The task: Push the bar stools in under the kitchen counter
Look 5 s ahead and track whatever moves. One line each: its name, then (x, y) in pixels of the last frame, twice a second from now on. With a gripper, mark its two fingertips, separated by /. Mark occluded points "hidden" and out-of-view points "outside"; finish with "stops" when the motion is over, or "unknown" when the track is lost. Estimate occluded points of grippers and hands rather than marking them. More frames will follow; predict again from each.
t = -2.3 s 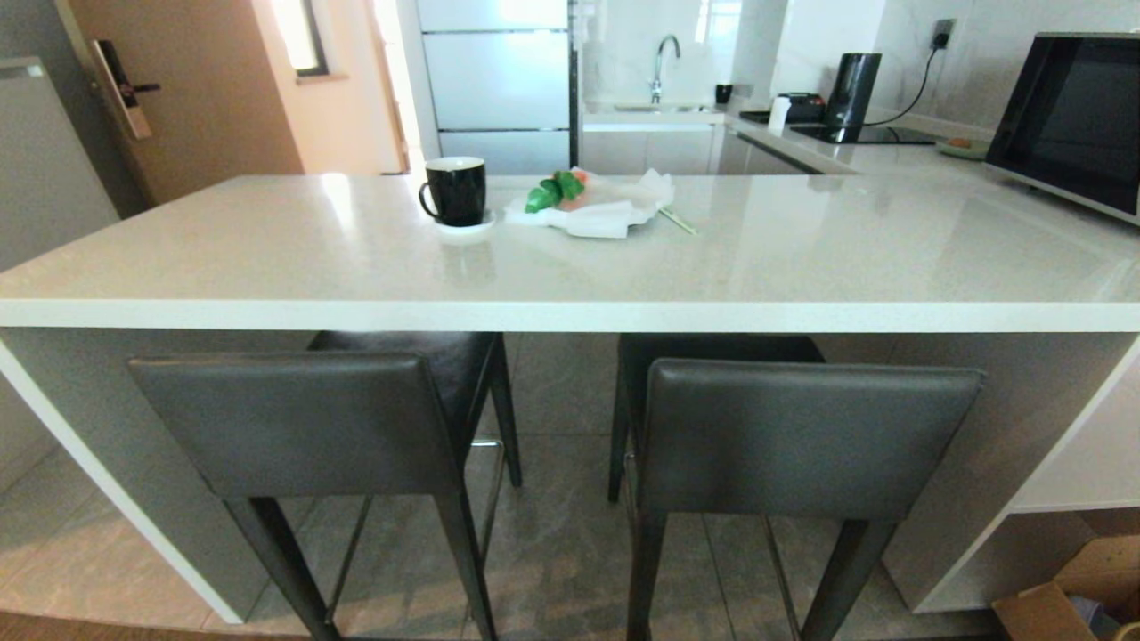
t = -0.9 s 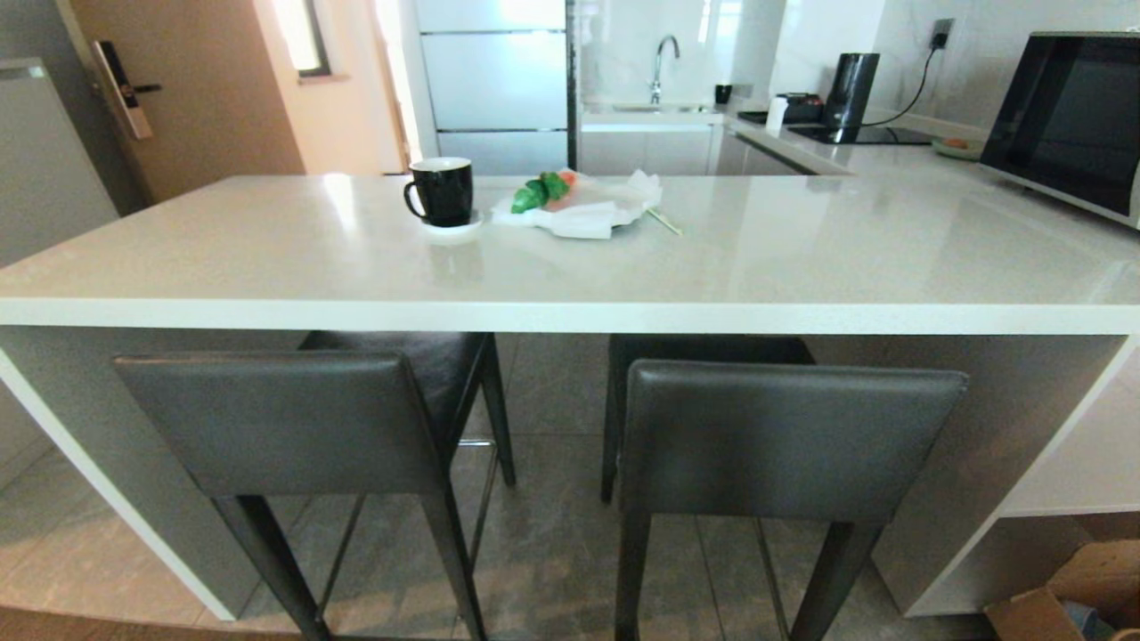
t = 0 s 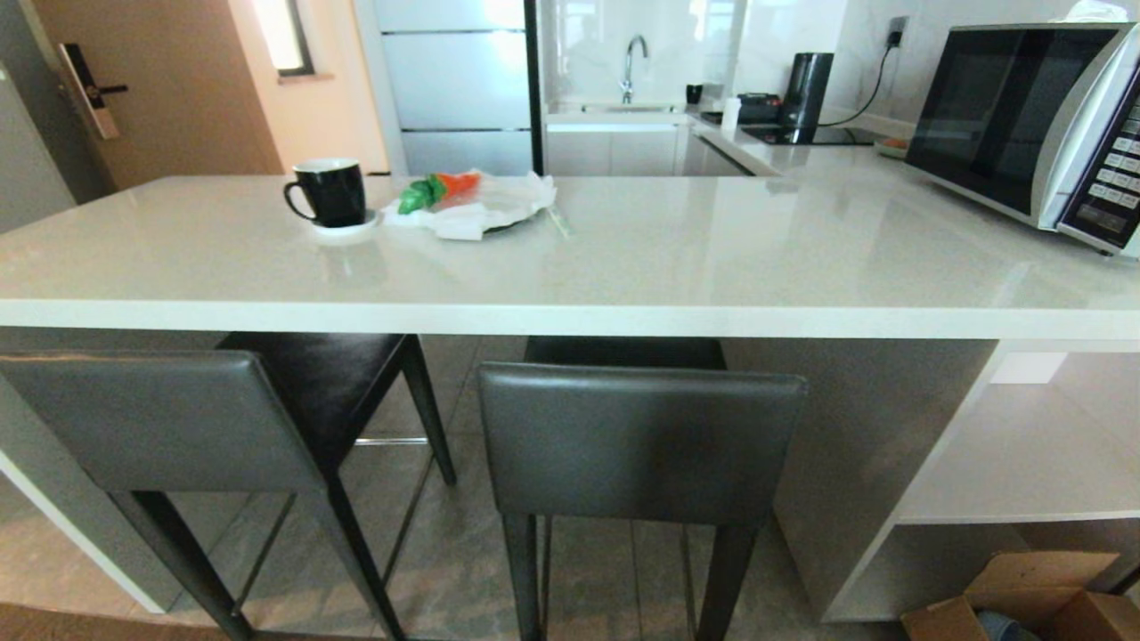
dark grey leather bar stool: (636, 490) (605, 490) (605, 482) (608, 465) (609, 459) (609, 458) (609, 458) (609, 458) (609, 458) (612, 470) (618, 497)

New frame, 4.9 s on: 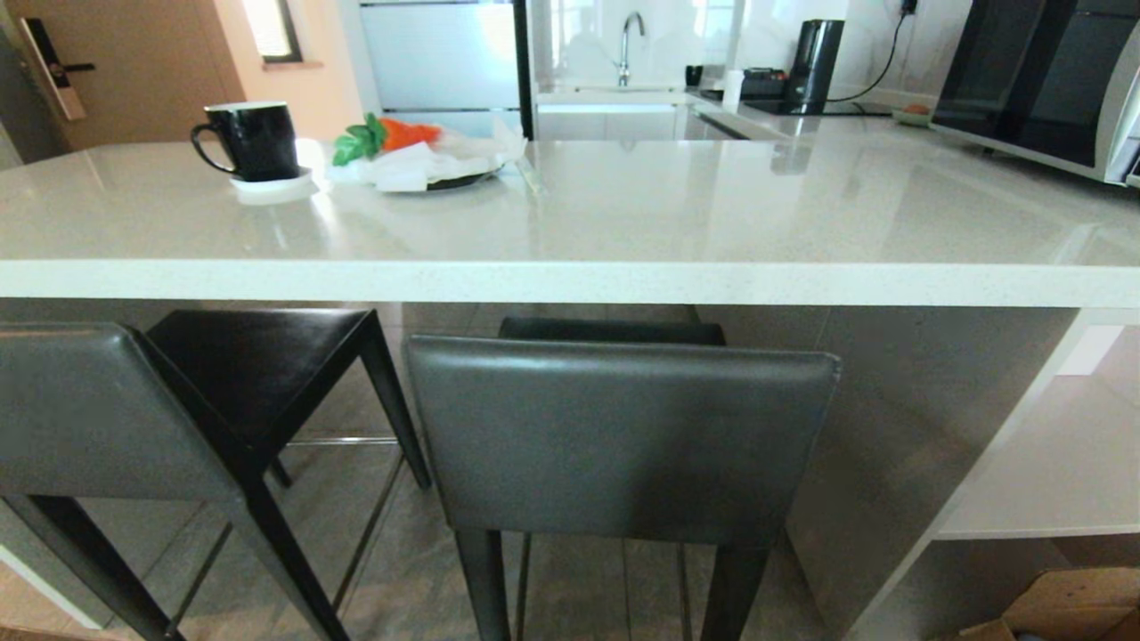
robot's left gripper: outside outside (87, 613)/outside (284, 533)/outside (294, 499)/(287, 597) (320, 448)/(324, 520) (375, 424)/(384, 477) (399, 406)/(412, 448) (426, 396)/(437, 441) (455, 403)/(465, 453) (463, 394)/(485, 441)
robot's right gripper: outside outside outside (934, 573)/(935, 570) (913, 549)/(913, 547) (861, 486)/(861, 484) (815, 464)/(816, 463) (793, 452)/(793, 450) (775, 431)/(775, 430) (758, 434)/(758, 432) (756, 436)/(757, 434)

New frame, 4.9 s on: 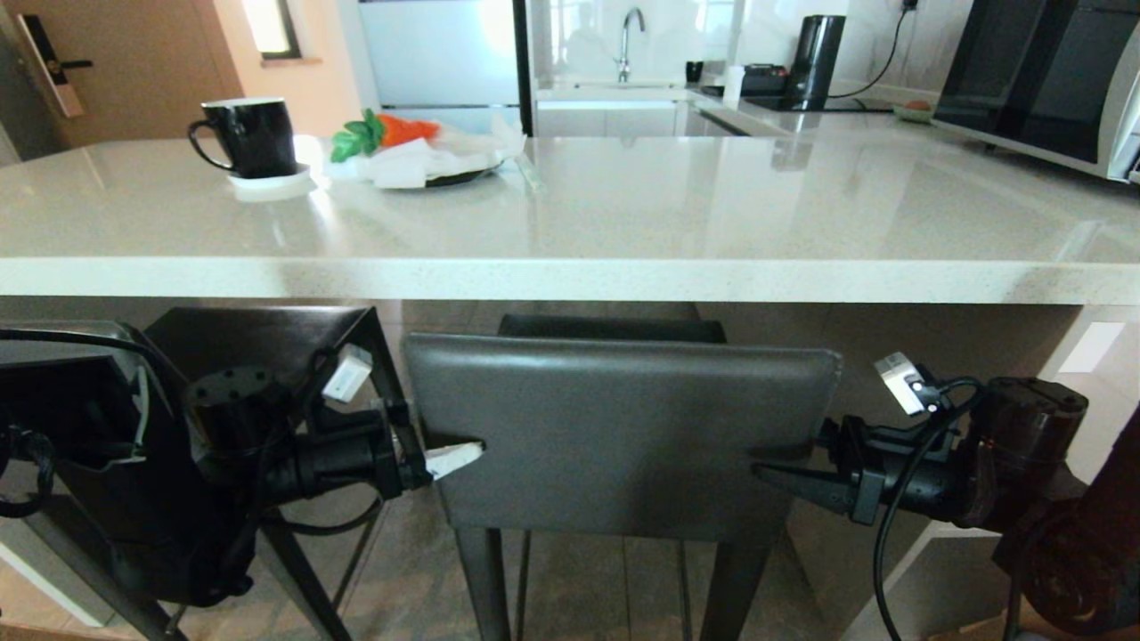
robot's left gripper: (460, 392)/(481, 438) (468, 409)/(488, 456) (465, 413)/(486, 464) (466, 420)/(487, 471) (472, 426)/(493, 478) (473, 429)/(493, 484) (471, 441)/(492, 503) (447, 428)/(470, 483) (460, 410)/(483, 460) (461, 406)/(485, 451) (437, 425)/(453, 474)
robot's right gripper: (757, 436)/(757, 435) (753, 438)/(753, 437) (748, 437)/(748, 435) (746, 440)/(746, 439) (745, 442)/(746, 441) (746, 445)/(746, 444) (749, 452)/(749, 451) (754, 444)/(754, 442) (741, 431)/(742, 429) (730, 422)/(731, 420) (763, 427)/(763, 426)

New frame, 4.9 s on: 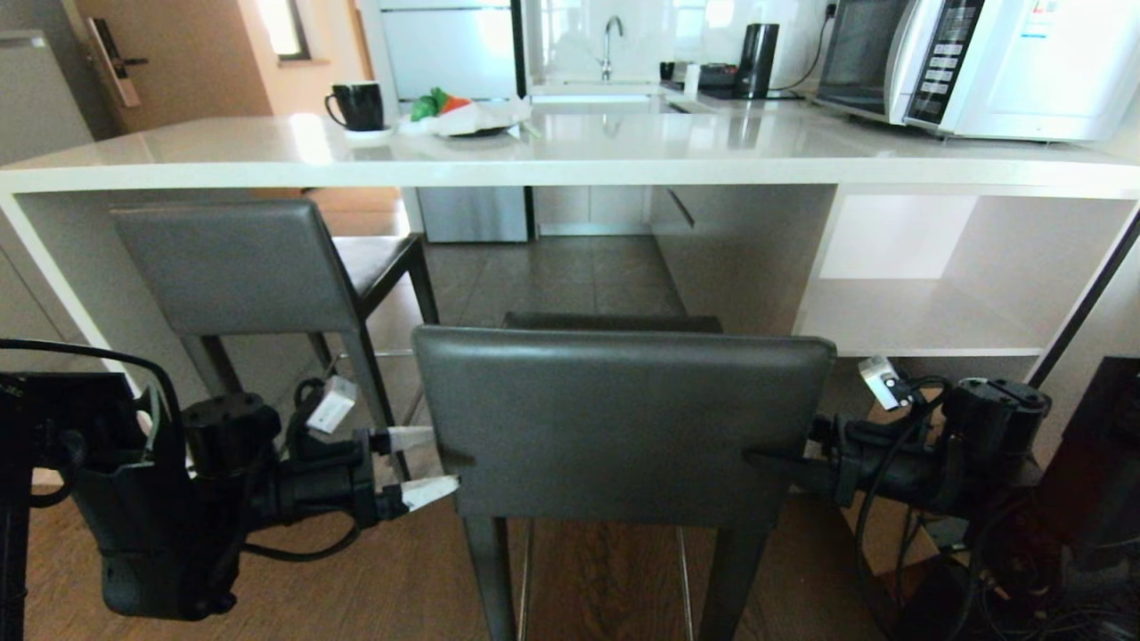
robot's left gripper: (442, 423)/(459, 471) (406, 441)/(414, 498) (343, 424)/(346, 498) (202, 277)/(289, 277) (105, 253)/(237, 225) outside/(19, 186) outside outside outside outside outside
robot's right gripper: (754, 427)/(755, 426) (836, 437)/(836, 435) (911, 410)/(912, 409) (1056, 254)/(1058, 254) (1137, 211)/outside outside outside outside outside outside outside

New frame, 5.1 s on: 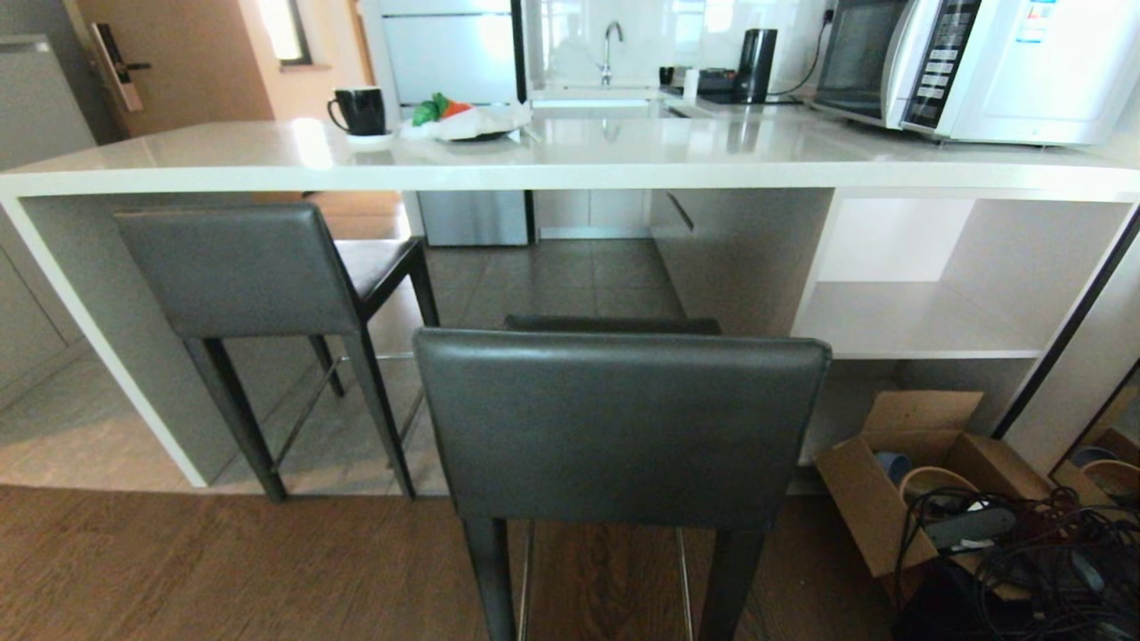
dark grey leather bar stool: (618, 488) (618, 488) (613, 467) (613, 467) (613, 467) (613, 467) (614, 467) (627, 467) (640, 467) (705, 467) (779, 467)

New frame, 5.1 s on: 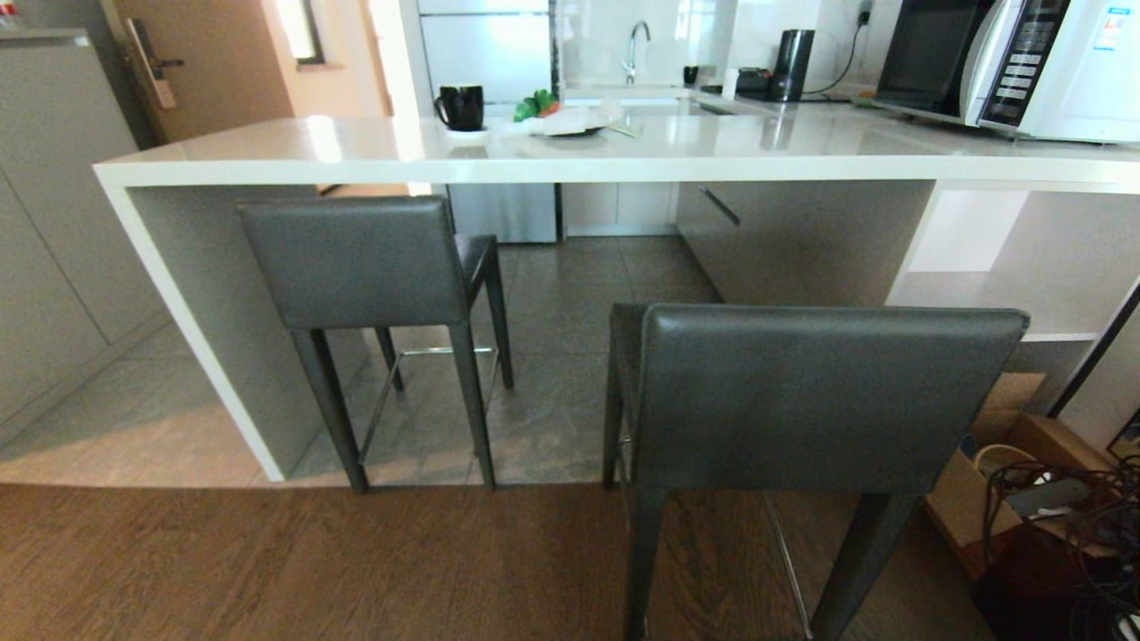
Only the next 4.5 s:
dark grey leather bar stool: (789, 467) (849, 465) (911, 463) (954, 461) (990, 460) (1006, 469) (1044, 509) (1058, 532) (1072, 556) (1090, 596)

